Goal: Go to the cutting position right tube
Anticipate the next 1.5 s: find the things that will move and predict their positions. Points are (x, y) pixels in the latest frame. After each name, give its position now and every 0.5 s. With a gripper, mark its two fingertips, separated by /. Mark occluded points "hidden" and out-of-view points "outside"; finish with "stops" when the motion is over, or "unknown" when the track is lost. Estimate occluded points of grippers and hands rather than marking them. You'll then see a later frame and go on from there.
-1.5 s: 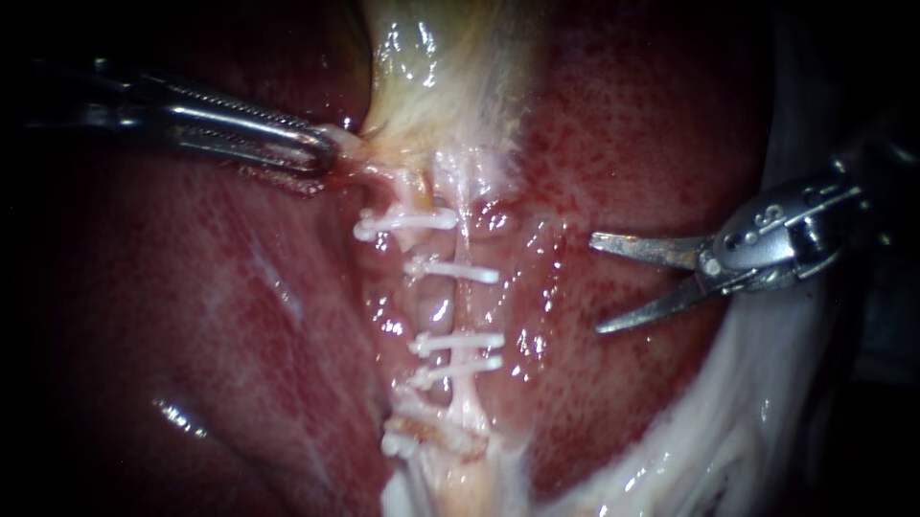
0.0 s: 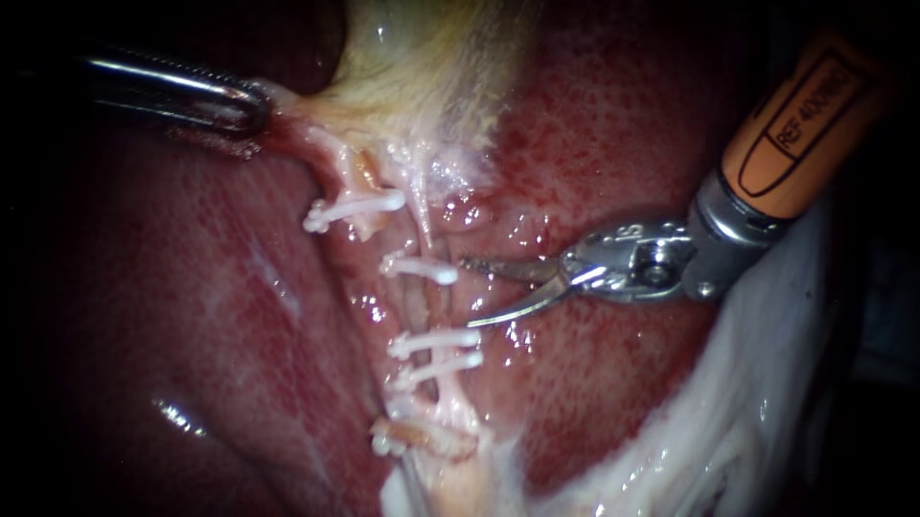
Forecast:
thin tube with white clips: (436, 304) (434, 306) (421, 312) (414, 312)
right gripper: (457, 261)/(467, 325) (430, 294)/(430, 358) (384, 304)/(400, 368) (318, 299)/(341, 358)

